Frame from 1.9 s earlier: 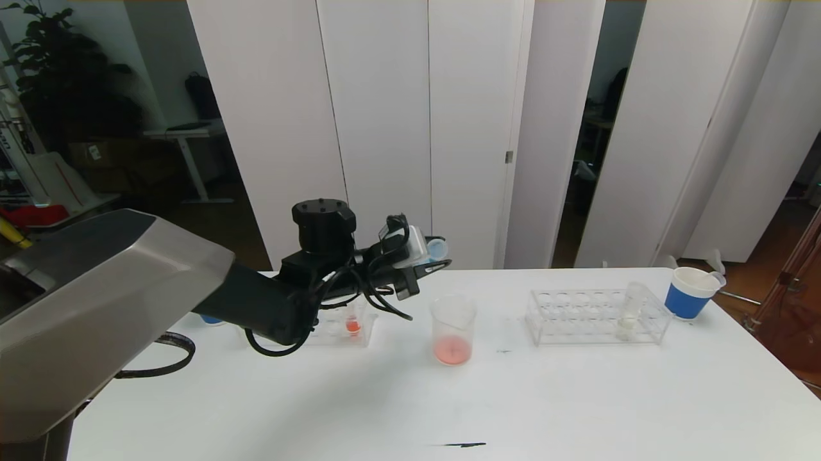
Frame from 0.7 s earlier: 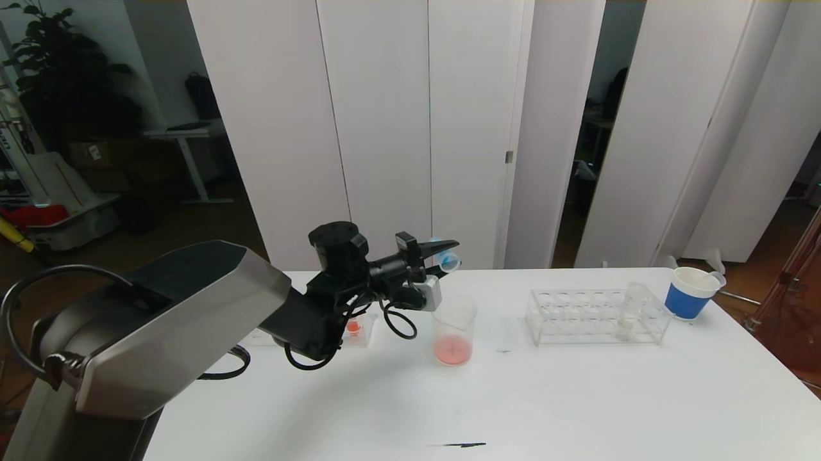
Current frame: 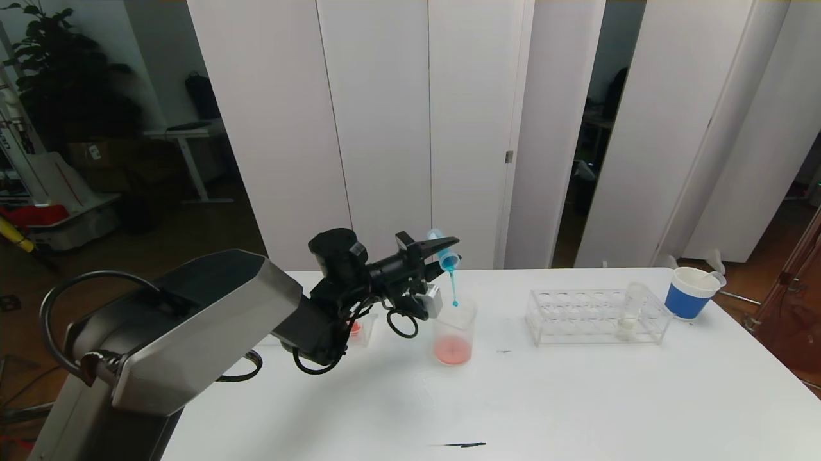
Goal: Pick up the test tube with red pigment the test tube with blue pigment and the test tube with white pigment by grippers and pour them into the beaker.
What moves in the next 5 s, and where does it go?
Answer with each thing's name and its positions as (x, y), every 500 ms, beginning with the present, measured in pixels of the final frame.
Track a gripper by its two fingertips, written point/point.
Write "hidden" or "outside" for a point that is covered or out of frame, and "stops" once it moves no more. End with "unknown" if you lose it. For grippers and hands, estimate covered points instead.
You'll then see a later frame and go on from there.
test tube with blue pigment: (443, 248) (444, 251) (445, 253) (445, 248) (447, 246) (448, 243) (450, 241) (452, 239) stops
left gripper: (459, 239)/(458, 259) (461, 242)/(460, 261) (462, 244)/(462, 262) (462, 239)/(462, 257) (463, 237)/(465, 254) (465, 234)/(467, 251) (467, 232)/(469, 248) (468, 229)/(471, 246) stops

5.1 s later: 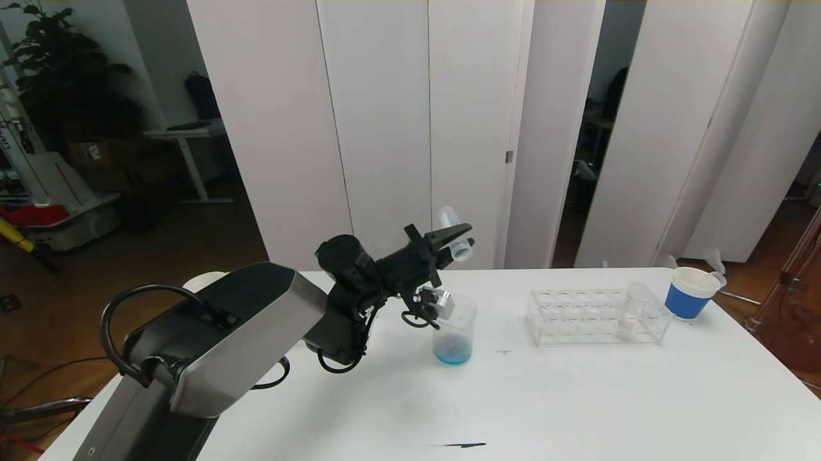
test tube with blue pigment: (454, 233) (442, 226) (417, 215) (381, 222) hidden hidden hidden (200, 264) hidden hidden hidden
left gripper: (472, 225)/(475, 241) (457, 214)/(461, 231) (421, 197)/(431, 213) (370, 202)/(390, 205) (294, 201)/(316, 203) (219, 200)/(242, 201) (170, 211)/(193, 211) (189, 248)/(212, 248) (197, 266)/(220, 266) (194, 268)/(233, 266) (182, 257)/(235, 254)

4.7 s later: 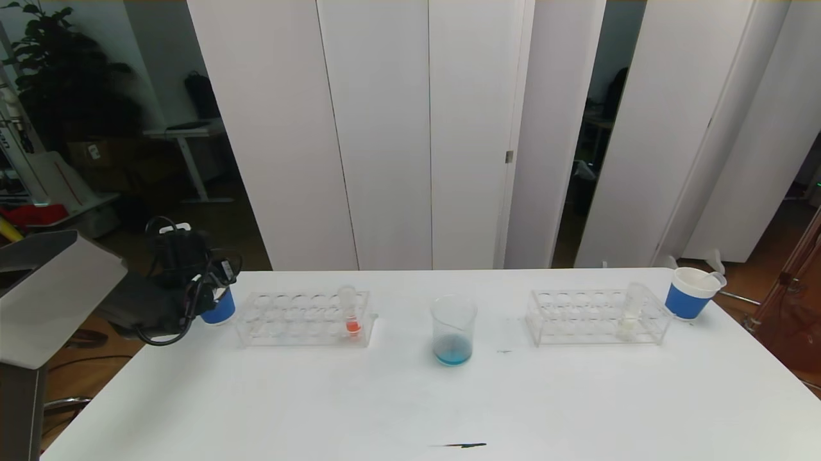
left gripper: (189, 265)/(240, 260) (177, 251)/(231, 248) (99, 216)/(169, 214) (59, 207)/(131, 205) outside outside outside outside outside outside outside

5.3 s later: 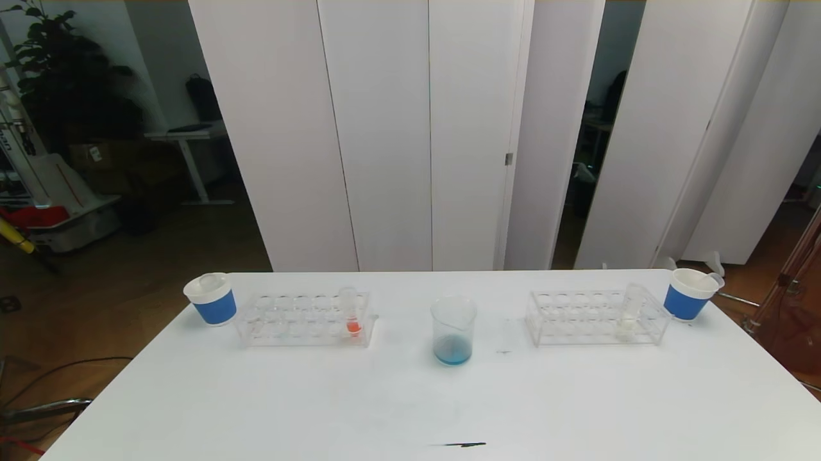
left gripper: outside outside outside outside outside outside outside (213, 259)/(285, 266) (248, 275)/(318, 280) (286, 292)/(354, 295) (314, 303)/(379, 304)

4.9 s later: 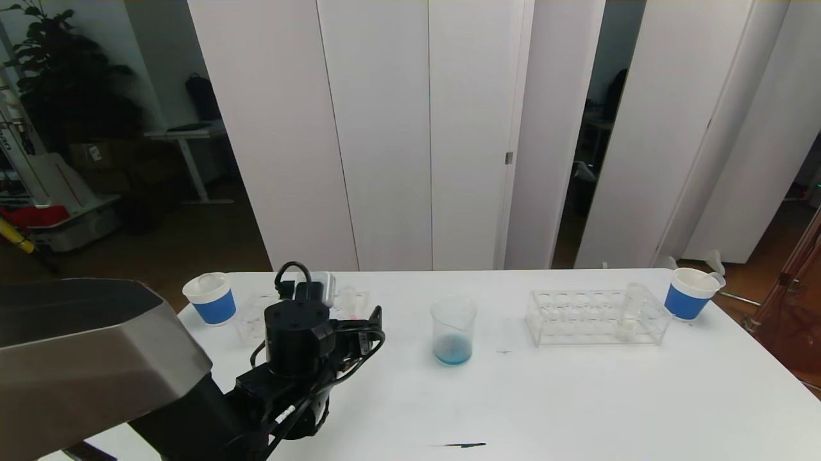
test tube with red pigment: (350, 312) hidden hidden (350, 312) (350, 311) (342, 295) (341, 264) (366, 234) (413, 226) (453, 237) (452, 241)
left gripper: (313, 305)/(380, 306) (317, 298)/(377, 298) (324, 293)/(370, 292) (335, 294)/(359, 291) (337, 293)/(359, 292) (330, 277)/(353, 275) (327, 248)/(355, 246) (355, 216)/(385, 219) (406, 206)/(434, 217) (458, 218)/(476, 235) (461, 223)/(472, 242)

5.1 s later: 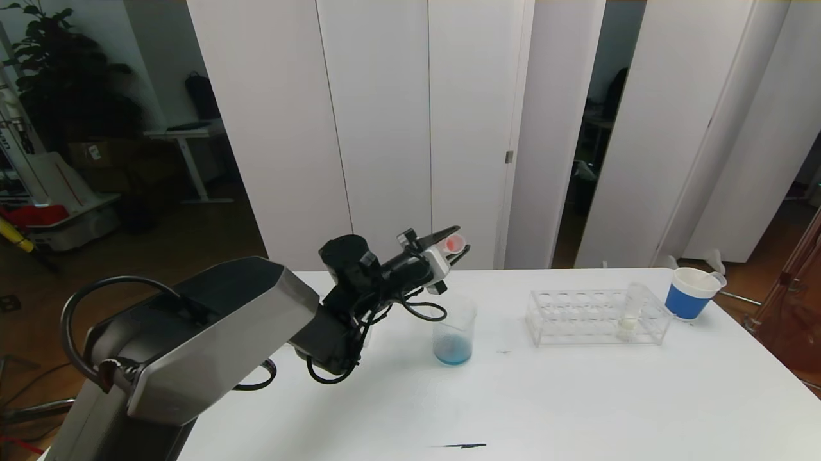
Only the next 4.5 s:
test tube with red pigment: (450, 243) (433, 260) (431, 257) (429, 252) (430, 252) (434, 252) (436, 252) stops
left gripper: (459, 227)/(470, 246) (445, 246)/(453, 264) (443, 244)/(449, 262) (442, 241)/(447, 259) (444, 241)/(448, 259) (449, 243)/(452, 259) (452, 243)/(455, 260) stops

